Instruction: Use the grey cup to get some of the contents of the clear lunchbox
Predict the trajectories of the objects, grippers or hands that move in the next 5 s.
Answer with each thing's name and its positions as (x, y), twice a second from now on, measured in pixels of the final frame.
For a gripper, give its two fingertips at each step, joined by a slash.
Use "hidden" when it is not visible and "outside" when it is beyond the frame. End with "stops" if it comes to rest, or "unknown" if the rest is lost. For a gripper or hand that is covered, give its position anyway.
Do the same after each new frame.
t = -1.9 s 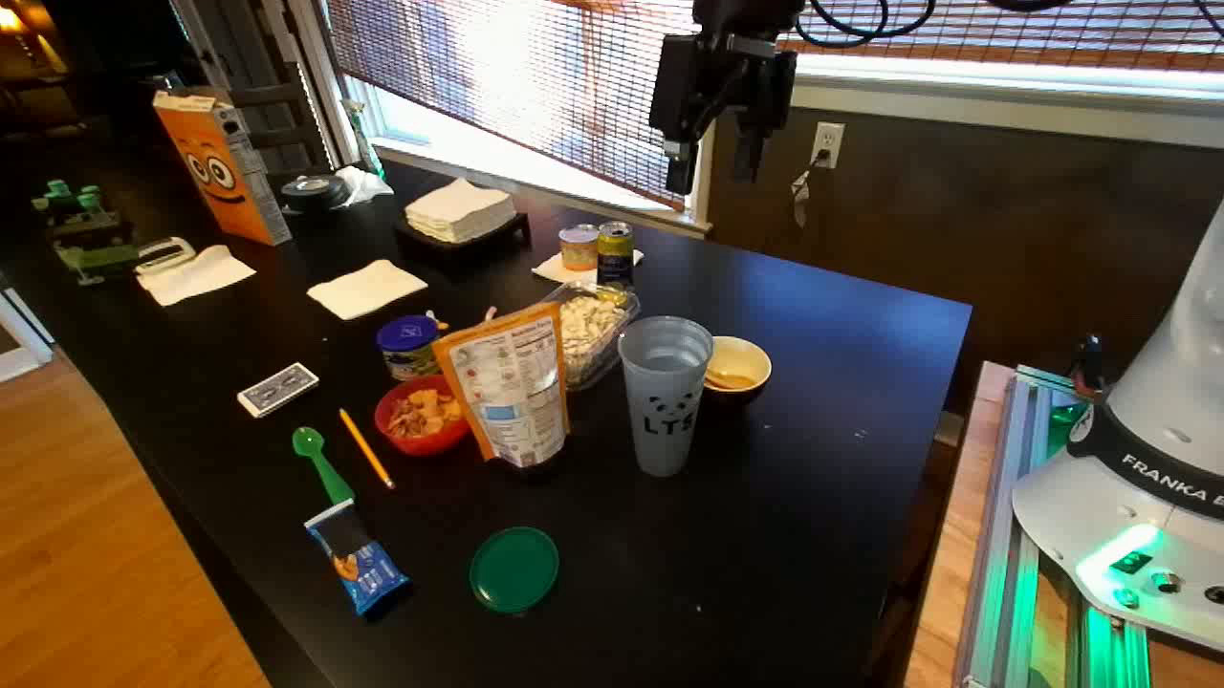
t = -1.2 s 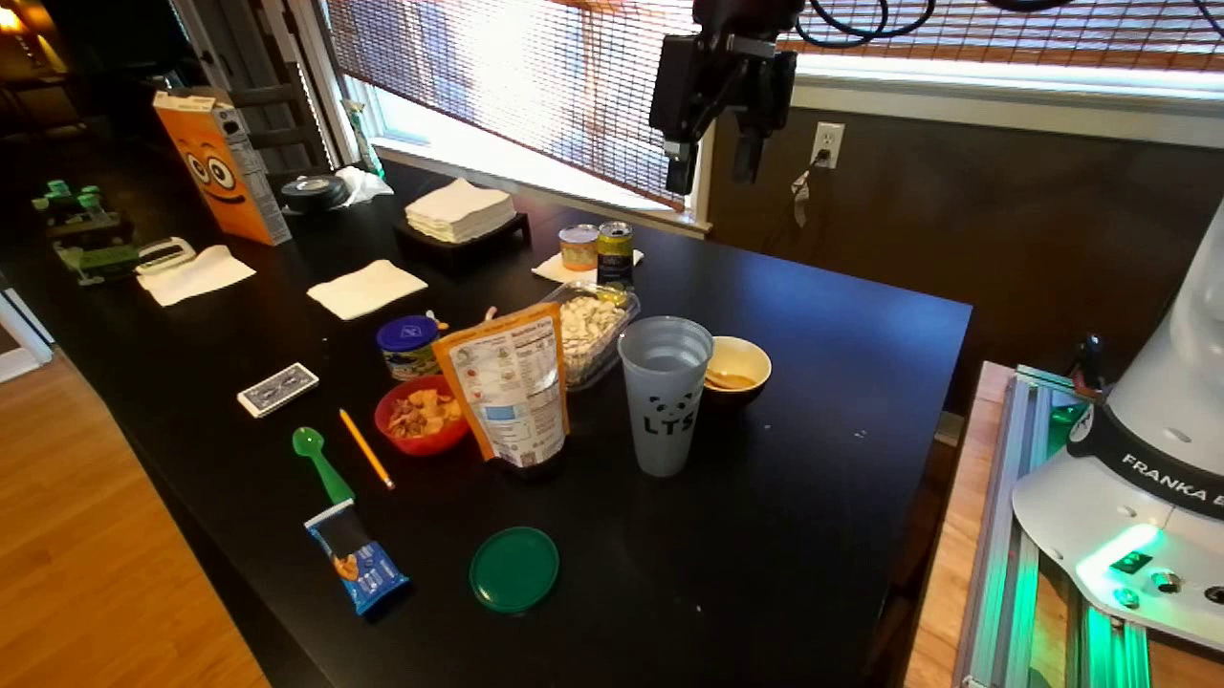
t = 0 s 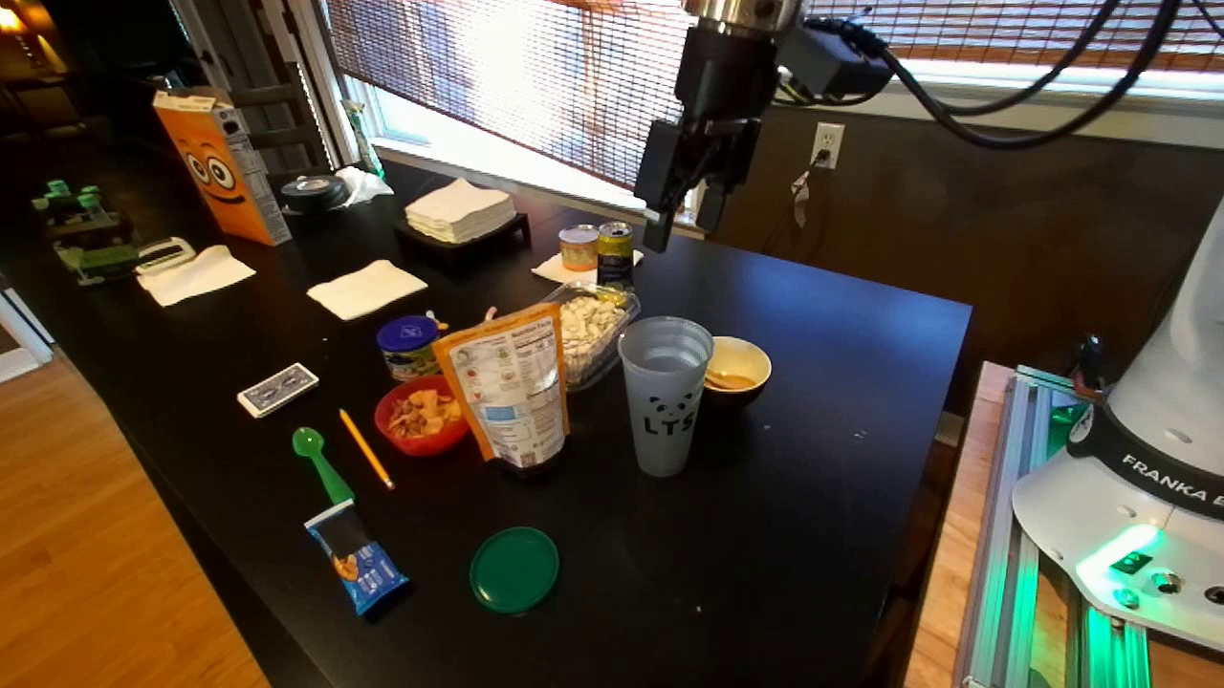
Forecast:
grey plastic cup: (664, 394) (664, 394) (664, 394) (664, 394) (664, 394) (660, 379) (662, 354) (671, 329) (679, 305) (691, 290) (700, 284)
gripper: (704, 227)/(655, 245) (713, 263)/(698, 306) (705, 270)/(704, 317) (704, 272)/(700, 317) (674, 299)/(668, 330) (667, 315)/(665, 323) (663, 288)/(662, 291) (669, 271)/(667, 273) (694, 255)/(692, 257) (714, 243)/(712, 244) (729, 236)/(719, 240)

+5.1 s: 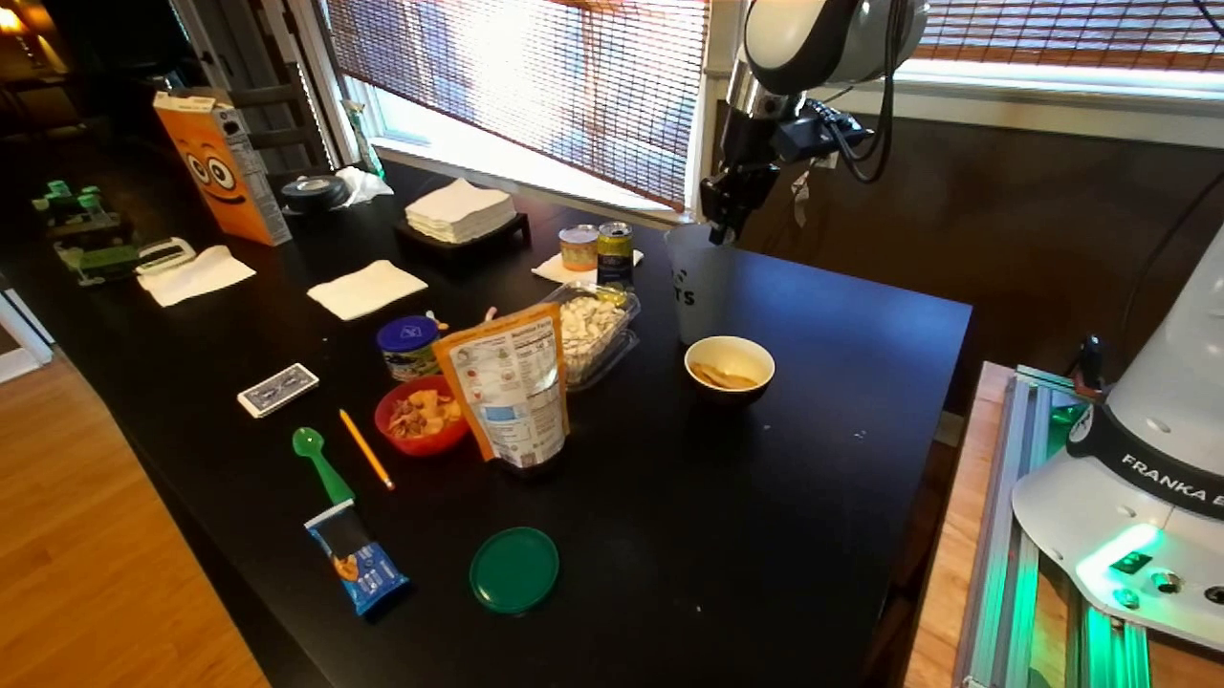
gripper: (731, 236)/(717, 242) (741, 211)/(704, 228) (745, 203)/(704, 233) (747, 220)/(712, 256) (747, 237)/(714, 272) (771, 273)/(729, 298) (760, 291)/(715, 309) (746, 300)/(703, 315) (726, 304)/(683, 318) stops

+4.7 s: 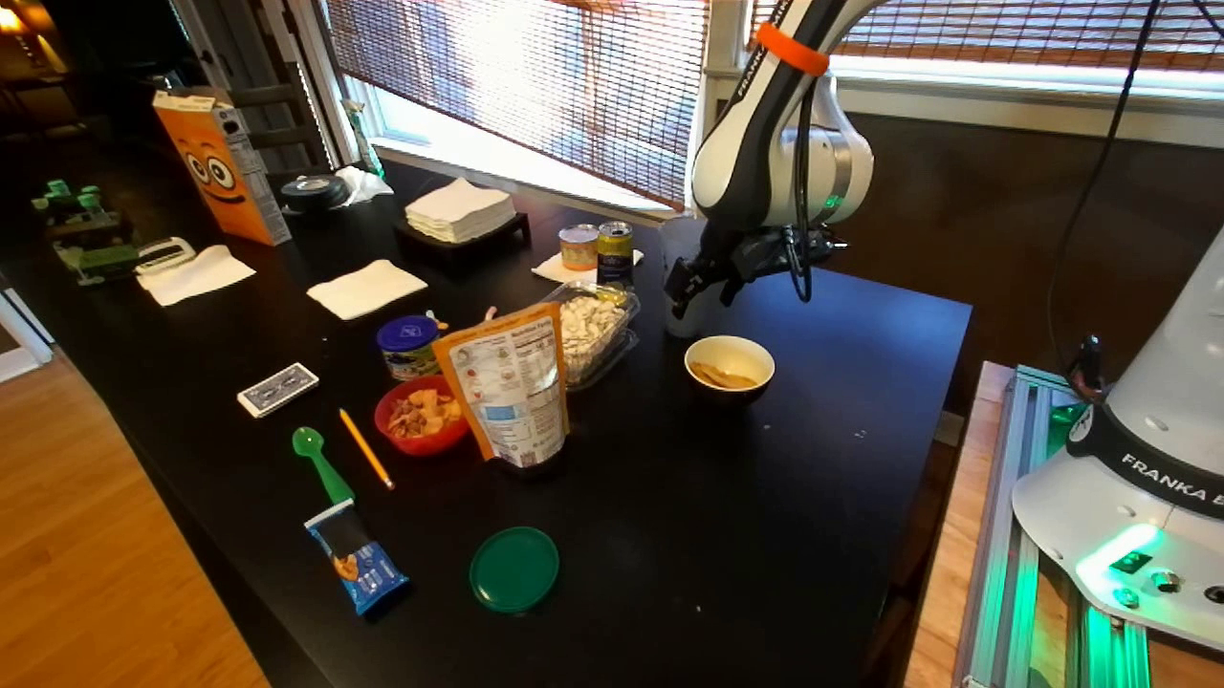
grey plastic cup: (690, 275) (679, 271) (667, 266) (652, 266) stops
gripper: (722, 304)/(678, 316) (720, 310)/(676, 321) (720, 297)/(677, 308) (719, 276)/(677, 288) (691, 275)/(650, 286) (692, 281)/(653, 291) (685, 289)/(649, 299) (683, 291)/(648, 301) (677, 291)/(644, 300) (674, 290)/(640, 300) (665, 294)/(632, 304)

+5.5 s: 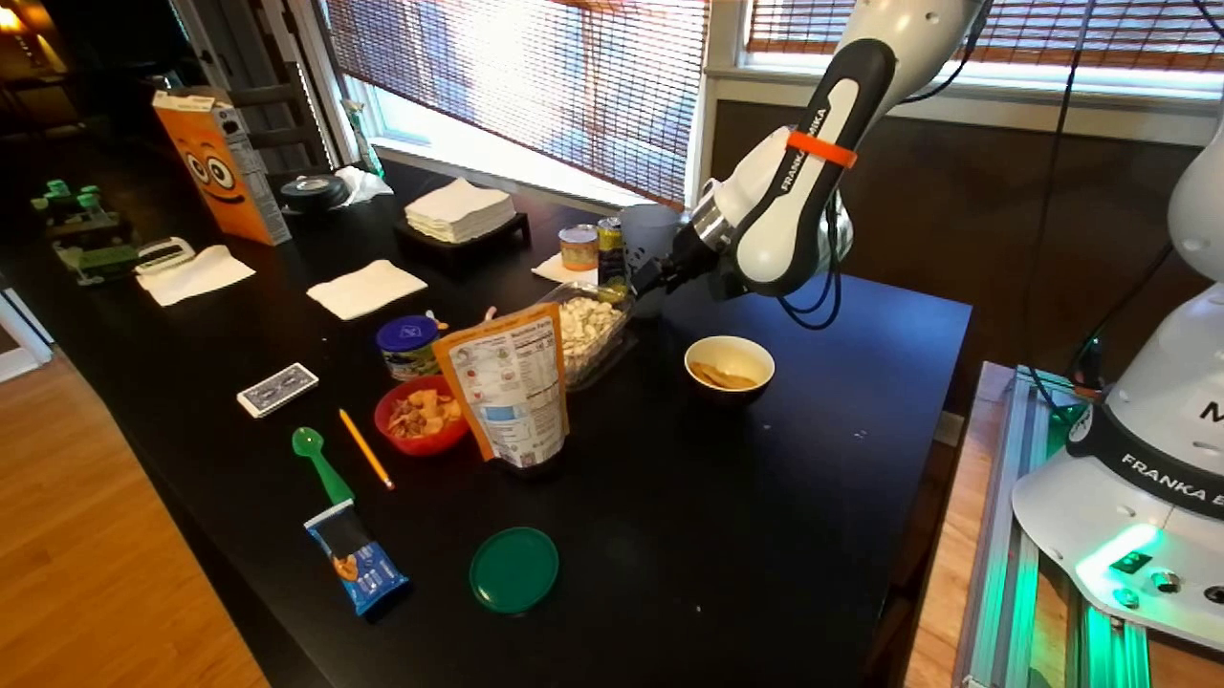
grey plastic cup: (646, 260) (645, 257) (645, 254) (645, 254) (647, 254) (648, 252) (649, 252) (652, 252) (658, 250) (675, 246) (679, 241)
gripper: (663, 292)/(630, 300) (660, 292)/(627, 300) (655, 296)/(630, 302) (663, 293)/(630, 301) (665, 281)/(632, 290) (662, 276)/(629, 286) (659, 280)/(628, 290) (655, 281)/(631, 288) (664, 279)/(639, 287) (683, 275)/(659, 286) (694, 273)/(673, 293)

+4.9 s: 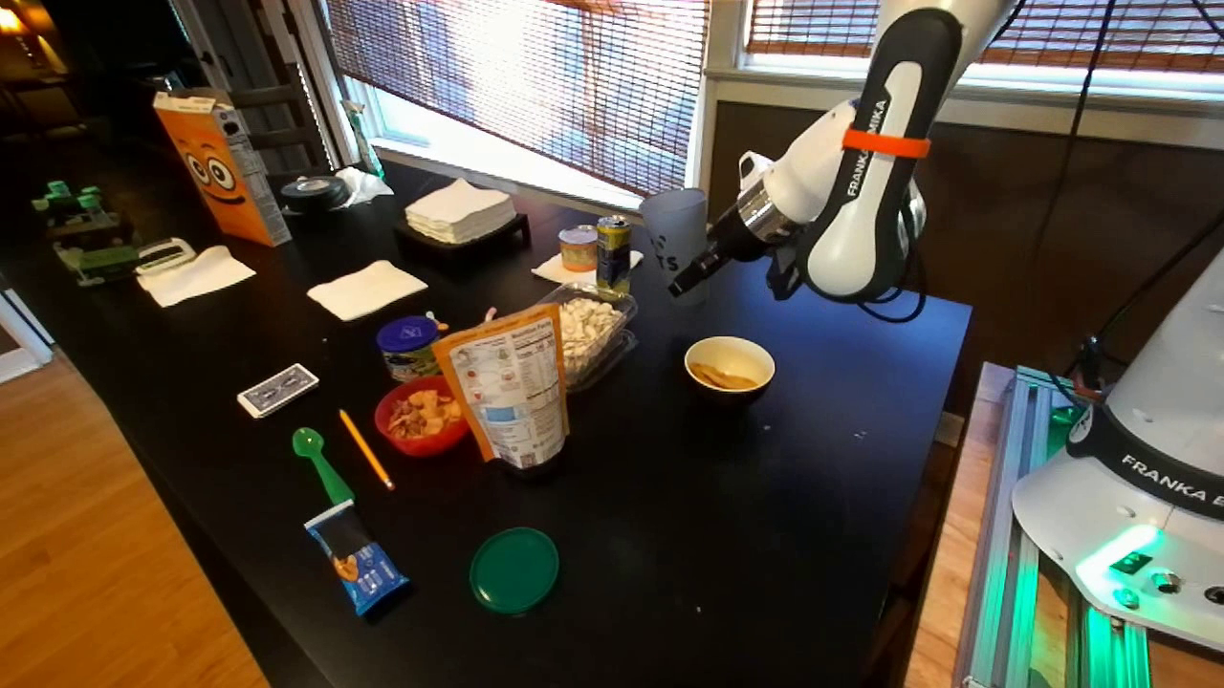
grey plastic cup: (679, 245) (681, 218) (669, 212) (667, 220) (658, 228) (646, 236) (635, 243) (639, 257) (624, 273) (608, 275) (606, 274)
gripper: (694, 274)/(672, 292) (706, 244)/(693, 271) (698, 225)/(697, 258) (696, 229)/(696, 262) (674, 237)/(680, 273) (675, 229)/(683, 268) (670, 217)/(681, 258) (674, 226)/(687, 266) (659, 242)/(677, 282) (641, 236)/(660, 274) (641, 235)/(661, 272)

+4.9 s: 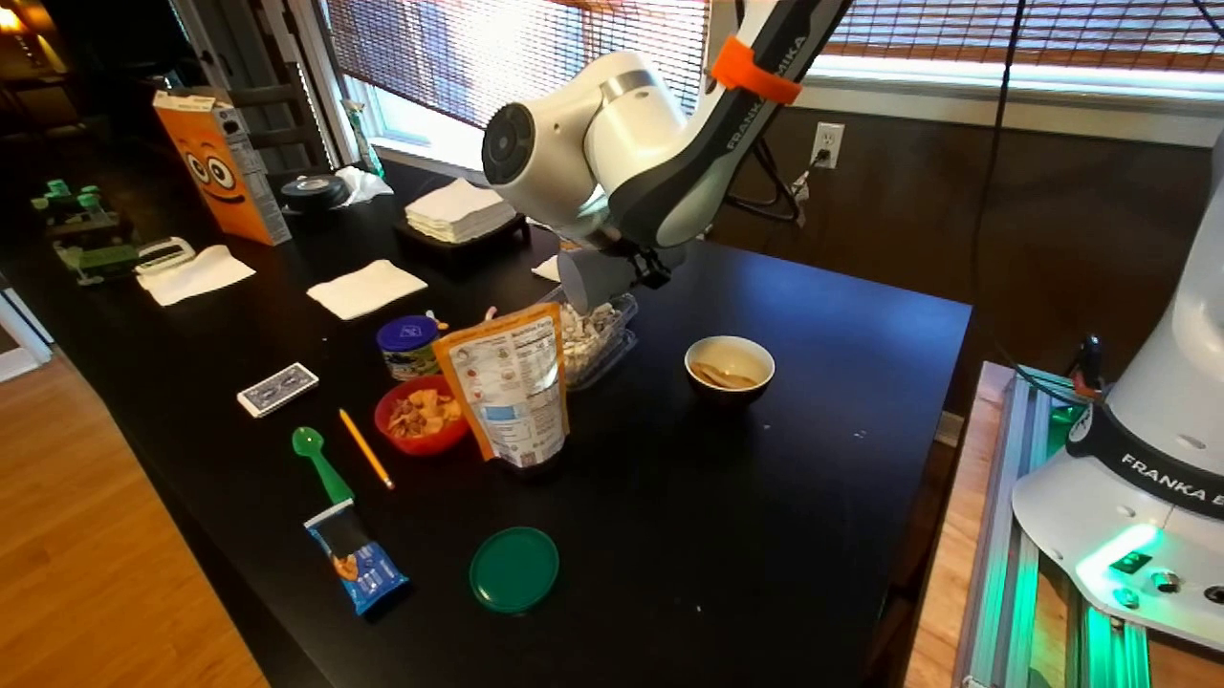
grey plastic cup: (608, 273) (592, 275) (578, 271) (576, 271) (602, 273) (631, 277) stops
gripper: (642, 235)/(662, 272) (624, 228)/(646, 264) (611, 220)/(635, 254) (603, 220)/(631, 249) (631, 222)/(659, 249) (667, 231)/(691, 257) stops

